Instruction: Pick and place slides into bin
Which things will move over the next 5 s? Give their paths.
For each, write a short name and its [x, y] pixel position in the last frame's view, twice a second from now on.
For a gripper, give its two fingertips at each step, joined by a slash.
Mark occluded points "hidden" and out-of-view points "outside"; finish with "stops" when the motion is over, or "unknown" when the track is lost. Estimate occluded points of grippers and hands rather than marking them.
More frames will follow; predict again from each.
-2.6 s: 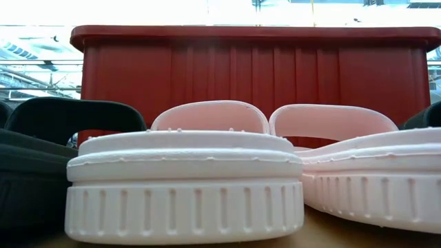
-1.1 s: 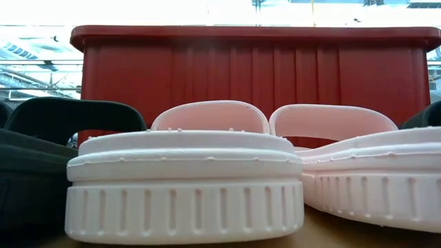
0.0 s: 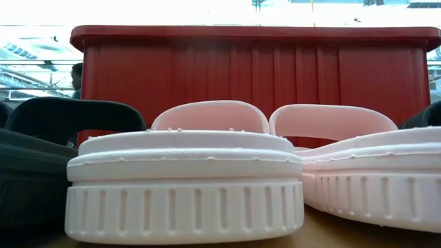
black slide sandal: hidden hidden hidden [298, 10] [306, 32] hidden hidden hidden hidden hidden hidden
right gripper: outside outside outside outside outside [305, 48]/[317, 48] [306, 64]/[319, 64] [306, 78]/[319, 78] [300, 83]/[313, 83] [297, 91]/[309, 91] [298, 98]/[311, 98]

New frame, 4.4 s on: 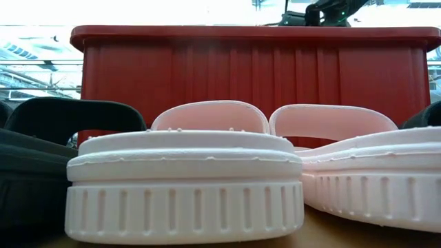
red plastic bin: [256, 99] [256, 99] [256, 99] [256, 99] [257, 99] [260, 99] [262, 99] [265, 98] [269, 98] [274, 98] [277, 98]
right gripper: [296, 90]/[309, 90] [297, 97]/[310, 97] [299, 104]/[312, 104] [301, 108]/[315, 108] [301, 110]/[321, 110] [296, 110]/[328, 110] [294, 108]/[331, 108] [294, 105]/[333, 105] [295, 100]/[336, 100] [297, 94]/[339, 94] [299, 92]/[341, 92]

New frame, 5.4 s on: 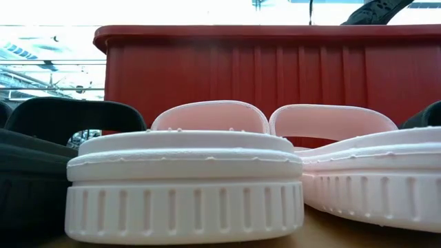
right gripper: [299, 87]/[340, 87] [303, 57]/[344, 57] [305, 25]/[348, 28] outside outside outside outside outside outside outside outside

